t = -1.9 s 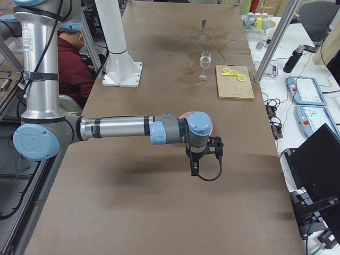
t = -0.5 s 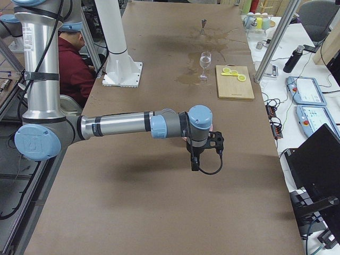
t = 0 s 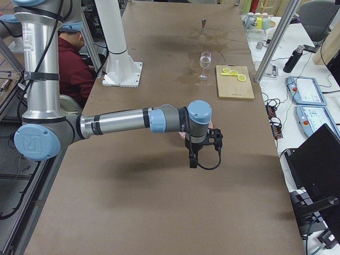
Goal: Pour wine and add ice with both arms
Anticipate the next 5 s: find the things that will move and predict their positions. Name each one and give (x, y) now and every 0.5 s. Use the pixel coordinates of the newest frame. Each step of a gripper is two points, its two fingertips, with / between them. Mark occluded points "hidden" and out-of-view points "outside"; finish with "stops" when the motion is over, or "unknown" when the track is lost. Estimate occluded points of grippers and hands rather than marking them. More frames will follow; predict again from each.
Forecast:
robot's left gripper: outside outside outside outside (206, 4)/(206, 7) (207, 6)/(206, 9) (207, 10)/(206, 14) (207, 13)/(205, 17) (207, 13)/(205, 18) (206, 15)/(205, 20) (206, 18)/(205, 22)
robot's right gripper: (191, 149)/(192, 166) (191, 149)/(191, 167) (192, 148)/(193, 166) (197, 142)/(197, 159) (203, 128)/(204, 143) (207, 118)/(208, 132) (204, 118)/(205, 131) (200, 120)/(201, 132) (197, 121)/(197, 133) (193, 123)/(193, 134) (191, 125)/(191, 135)

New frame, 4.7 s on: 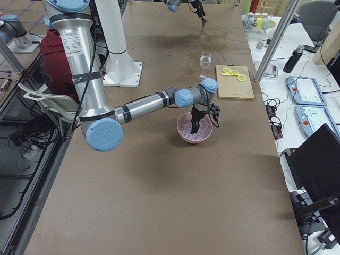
clear ice cube: (194, 134) (194, 135) (194, 135) (194, 135) (194, 135) (195, 134) (195, 134) (196, 134) (197, 133) (200, 130) (203, 127)
robot's left gripper: (206, 15)/(205, 20) (206, 19)/(204, 23) (205, 20)/(204, 24) (205, 21)/(204, 25) (206, 21)/(205, 26) (206, 22)/(205, 27) (206, 22)/(205, 27) stops
robot's right gripper: (192, 123)/(192, 134) (191, 126)/(191, 136) (191, 130)/(191, 137) (191, 131)/(191, 136) (193, 130)/(193, 134) (194, 132)/(194, 135) (195, 132)/(195, 136) (195, 132)/(195, 135) (196, 129)/(196, 131) (198, 124)/(198, 127) (202, 124)/(202, 126)

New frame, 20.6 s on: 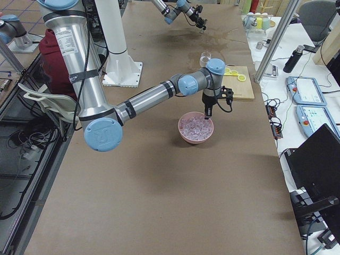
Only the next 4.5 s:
steel jigger: (203, 27) (204, 27) (208, 27) (213, 27) (214, 25) (212, 27) (210, 28) (209, 31) (207, 36) (206, 39)
clear ice cube: (207, 119) (207, 119) (208, 118) (209, 118) (210, 118) (211, 115) (213, 112) (214, 109) (216, 106) (217, 103)
robot's left gripper: (207, 28)/(207, 29) (208, 28)/(207, 29) (211, 29)/(211, 30) (218, 29)/(217, 30) (218, 28)/(218, 29) (214, 32)/(214, 33) (213, 31)/(212, 32) (213, 34)/(212, 36) (210, 40)/(209, 42) (210, 42)/(209, 44)
robot's right gripper: (207, 116)/(207, 119) (207, 116)/(207, 119) (208, 115)/(208, 118) (209, 115)/(209, 119) (210, 114)/(210, 117) (211, 111)/(211, 115) (213, 108)/(213, 111) (215, 105)/(215, 108) (216, 101)/(216, 104) (217, 98)/(218, 101)

